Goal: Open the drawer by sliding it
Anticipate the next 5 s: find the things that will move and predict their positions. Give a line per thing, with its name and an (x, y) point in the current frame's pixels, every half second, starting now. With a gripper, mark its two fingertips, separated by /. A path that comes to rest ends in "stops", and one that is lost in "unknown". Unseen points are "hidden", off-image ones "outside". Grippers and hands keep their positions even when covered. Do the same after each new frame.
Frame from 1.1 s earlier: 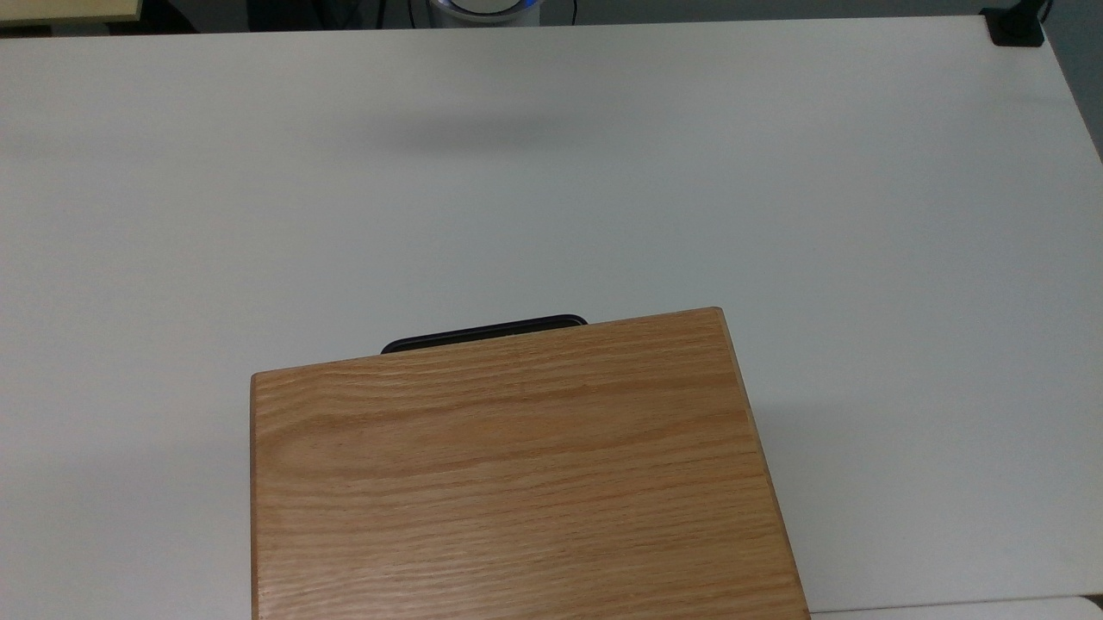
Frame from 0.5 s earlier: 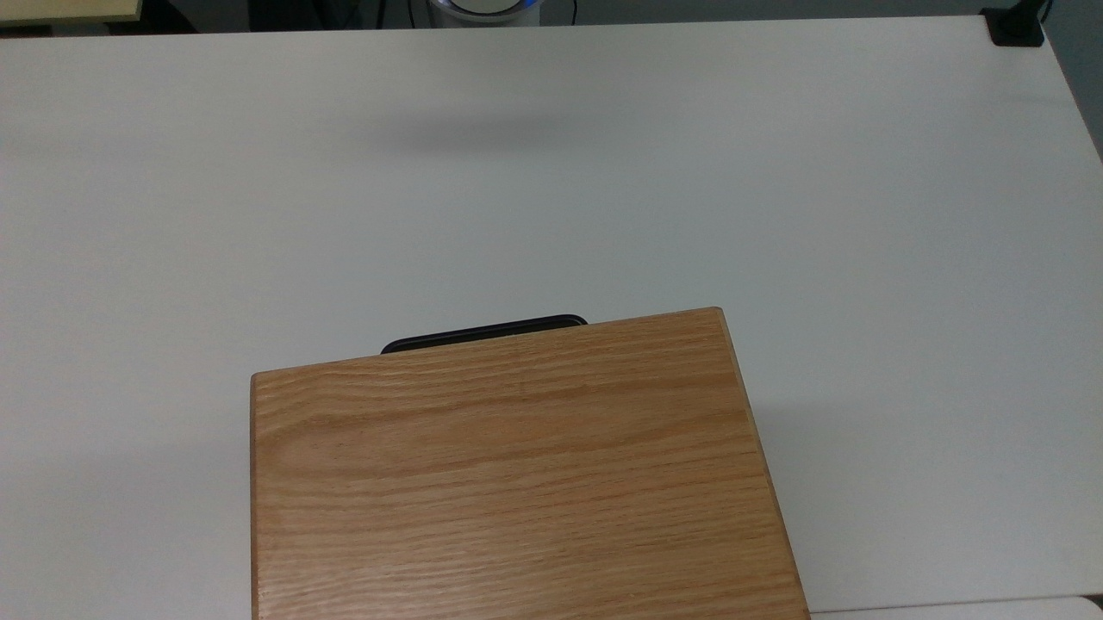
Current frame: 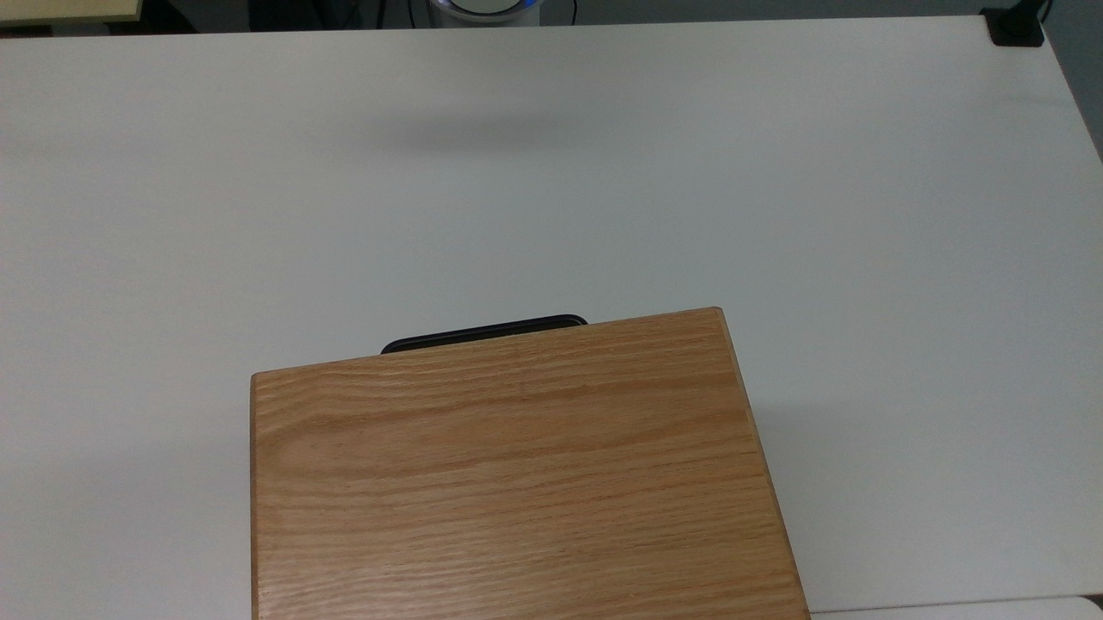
gripper: outside/(362, 6) outside/(363, 6) outside/(363, 6) (275, 1)/(371, 7) (308, 13)/(402, 11) (346, 69)/(433, 69) (360, 144)/(412, 164) (401, 211)/(411, 247) (480, 300)/(493, 330) (491, 331)/(497, 343) (492, 332)/(494, 339)

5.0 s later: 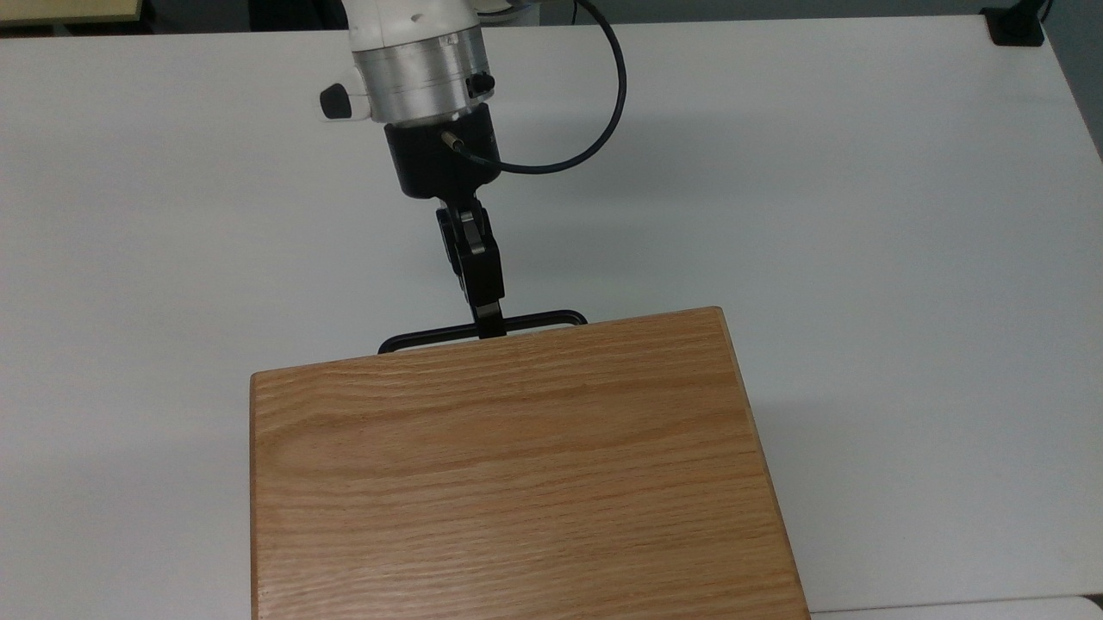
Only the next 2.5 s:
wooden drawer with black handle: (514, 491) (496, 401) (472, 289) (467, 240) stops
gripper: (492, 333)/(494, 339) (480, 259)/(483, 265) (453, 148)/(458, 154) (449, 98)/(466, 108) (400, 14)/(472, 19) (384, 5)/(477, 19)

